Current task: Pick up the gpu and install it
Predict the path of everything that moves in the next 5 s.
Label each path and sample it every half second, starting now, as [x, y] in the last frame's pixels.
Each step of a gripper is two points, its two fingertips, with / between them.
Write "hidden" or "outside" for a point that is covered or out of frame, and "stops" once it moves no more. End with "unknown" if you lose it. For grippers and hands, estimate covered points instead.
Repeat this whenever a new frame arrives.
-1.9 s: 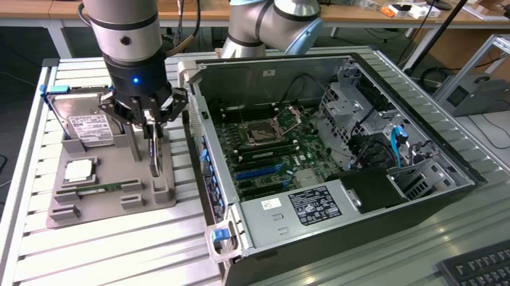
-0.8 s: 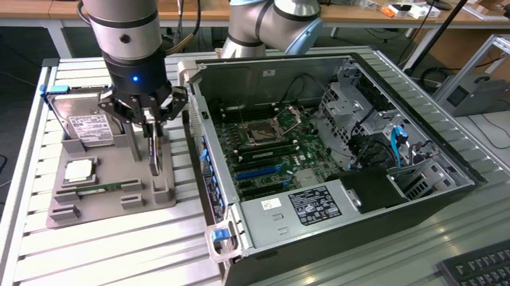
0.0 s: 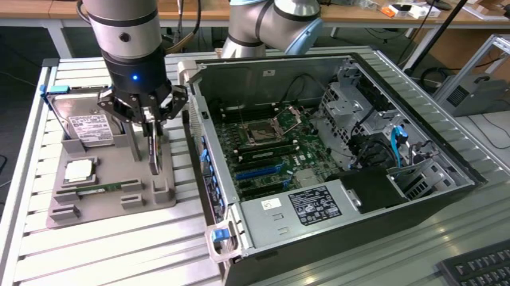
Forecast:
graphics card: [154, 140] [153, 138] [153, 135] [152, 133] [152, 133] stops
gripper: [158, 130]/[148, 131] [158, 128]/[148, 129] [157, 125]/[147, 126] [157, 123]/[147, 124] stops

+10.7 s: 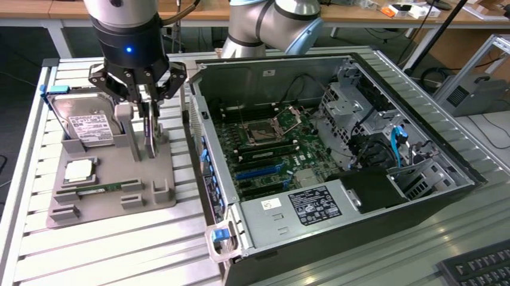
graphics card: [150, 119] [149, 119] [149, 118] [149, 117] [149, 116] [149, 114] [148, 112] [148, 111] stops
gripper: [155, 111]/[144, 111] [155, 110]/[144, 111] [154, 109]/[144, 110] [154, 108]/[144, 109] [154, 107]/[143, 108] [154, 105]/[143, 106] [153, 104]/[143, 104] [153, 102]/[142, 103] [153, 101]/[142, 101] stops

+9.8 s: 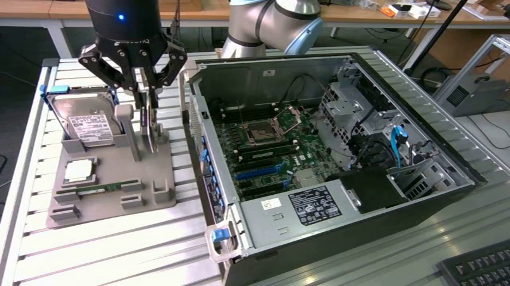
graphics card: [147, 110] [147, 109] [147, 108] [147, 107] [147, 105] [146, 104] [146, 103] [146, 102] [145, 100] stops
gripper: [153, 102]/[141, 103] [153, 101]/[141, 102] [152, 100]/[141, 100] [152, 99]/[140, 99] [152, 97]/[140, 98] [152, 95]/[140, 96] [151, 94]/[139, 95] [151, 93]/[139, 93] [151, 91]/[139, 92] stops

